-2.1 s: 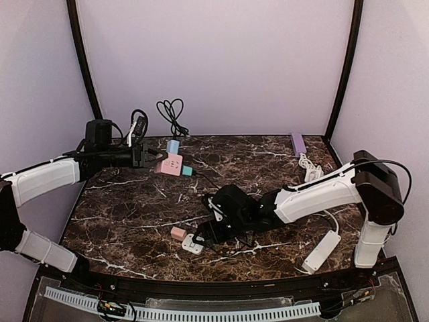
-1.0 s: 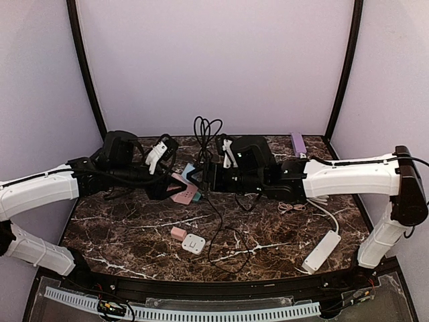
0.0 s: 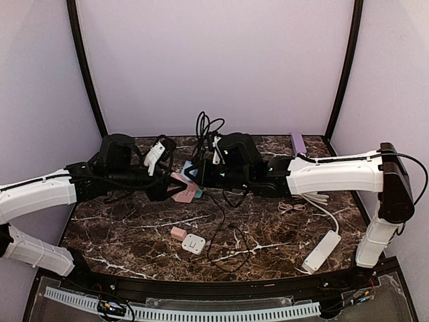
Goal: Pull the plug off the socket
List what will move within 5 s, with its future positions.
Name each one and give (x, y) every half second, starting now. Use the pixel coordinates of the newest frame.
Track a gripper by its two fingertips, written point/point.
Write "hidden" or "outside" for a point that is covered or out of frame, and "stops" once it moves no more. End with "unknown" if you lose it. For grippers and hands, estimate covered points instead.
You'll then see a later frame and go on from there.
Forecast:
pink cube socket: (184, 188) (184, 189) (186, 189) (188, 187) (188, 187) (199, 187) (195, 184) (184, 183) stops
light blue plug with bundled black cable: (191, 172) (191, 171) (192, 170) (194, 168) (194, 168) (207, 170) (203, 167) (192, 164) (192, 164) (192, 166) (193, 167)
teal plug with thin black cable: (198, 193) (200, 191) (202, 189) (204, 186) (204, 186) (216, 189) (212, 185) (202, 182) (201, 181) (200, 186) (201, 188)
robot's left gripper: (178, 176)/(186, 186) (181, 177)/(194, 193) (180, 177)/(194, 193) (181, 178)/(193, 191) (181, 178)/(193, 191) (174, 170)/(187, 182) (181, 173)/(192, 185) (185, 183)/(196, 194) stops
robot's right gripper: (188, 172)/(194, 173) (187, 172)/(194, 172) (189, 172)/(196, 172) (191, 170)/(198, 170) (191, 170)/(198, 170) (202, 170)/(209, 170) (207, 168)/(214, 168) (190, 166)/(197, 166) stops

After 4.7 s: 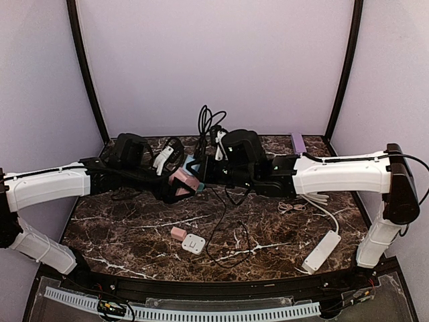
pink cube socket: (184, 182) (185, 186) (187, 190) (187, 189) (187, 189) (188, 190) (188, 189) (186, 190) (189, 190) stops
teal plug with thin black cable: (200, 187) (202, 189) (204, 192) (204, 191) (204, 191) (204, 192) (204, 192) (204, 192) (206, 193) stops
robot's right gripper: (190, 166)/(197, 167) (190, 169)/(197, 169) (191, 173)/(198, 173) (191, 173)/(198, 173) (191, 173)/(198, 173) (192, 172)/(199, 173) (191, 172)/(198, 173) (191, 173)/(198, 172) (193, 173)/(200, 173) stops

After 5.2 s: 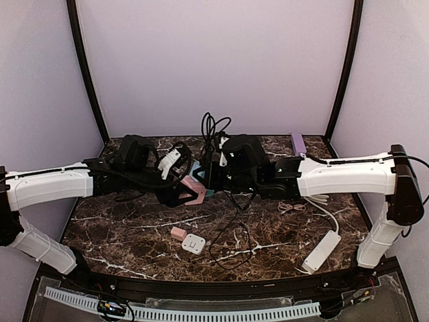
pink cube socket: (192, 191) (192, 190) (192, 189) (193, 188) (193, 189) (191, 190) (184, 185) (171, 172) (172, 170) (170, 167) (169, 166)
light blue plug with bundled black cable: (198, 172) (199, 171) (198, 170) (199, 169) (199, 169) (199, 167) (205, 167) (210, 185) (196, 216) (195, 222) (191, 227)
teal plug with thin black cable: (209, 193) (210, 191) (209, 190) (210, 190) (210, 190) (208, 191) (200, 186) (187, 172) (190, 169) (187, 165) (186, 164)
robot's left gripper: (185, 183)/(195, 195) (185, 182)/(196, 194) (185, 181)/(195, 193) (185, 180)/(195, 193) (185, 180)/(195, 193) (183, 183)/(194, 196) (181, 183)/(192, 195) (164, 168)/(175, 172) (167, 168)/(177, 172) (163, 163)/(174, 168) (163, 163)/(174, 168)
robot's right gripper: (198, 172)/(204, 173) (198, 172)/(205, 173) (196, 171)/(203, 171) (198, 170)/(205, 171) (196, 171)/(204, 171) (196, 168)/(204, 168) (206, 166)/(213, 166) (207, 192)/(213, 190) (196, 216)/(203, 215) (194, 227)/(200, 226) (188, 229)/(194, 228)

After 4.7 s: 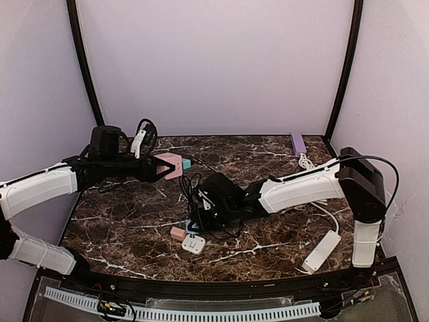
pink cube socket: (169, 166) (170, 166) (172, 168) (183, 177) (185, 186) (186, 190) (184, 189) (187, 185) (193, 183) (188, 183) (184, 182)
teal plug with thin black cable: (186, 164) (187, 164) (191, 166) (204, 180) (208, 190) (210, 194) (209, 194) (210, 191) (208, 191) (199, 191) (194, 191)
robot's left gripper: (162, 163)/(173, 168) (163, 163)/(174, 168) (166, 164)/(175, 170) (182, 176)/(185, 182) (188, 186)/(186, 194) (188, 186)/(184, 193) (187, 186)/(183, 194) (179, 171)/(186, 185) (174, 168)/(186, 179) (177, 175)/(189, 183) (177, 176)/(187, 181)
robot's right gripper: (191, 228)/(197, 227) (185, 228)/(198, 227) (193, 205)/(214, 203) (211, 165)/(225, 159) (209, 186)/(216, 180) (202, 201)/(208, 195) (201, 198)/(203, 196) (202, 192)/(207, 189) (202, 191)/(212, 188) (193, 189)/(204, 186) (191, 192)/(201, 188)

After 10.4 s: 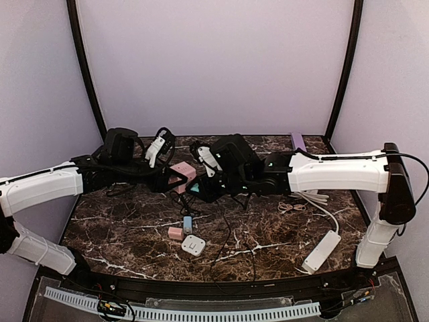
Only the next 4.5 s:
pink cube socket: (182, 178) (172, 175) (166, 173) (165, 175) (157, 195) (158, 207) (164, 208) (166, 211) (165, 216) (164, 216)
teal plug with thin black cable: (195, 188) (205, 187) (208, 195) (204, 211) (202, 220) (206, 226) stops
robot's left gripper: (176, 172)/(184, 179) (161, 169)/(172, 174) (159, 168)/(170, 173) (158, 168)/(169, 172) (150, 196)/(161, 199) (150, 205)/(160, 209) (158, 203)/(168, 208) (160, 208)/(171, 212) (155, 202)/(174, 209) (140, 181)/(162, 184)
robot's right gripper: (191, 188)/(201, 183) (206, 185)/(217, 181) (208, 194)/(219, 190) (201, 214)/(211, 210) (198, 224)/(207, 220) (191, 226)/(212, 217) (200, 218)/(225, 208) (208, 213)/(234, 205) (208, 210)/(235, 204) (226, 188)/(252, 184)

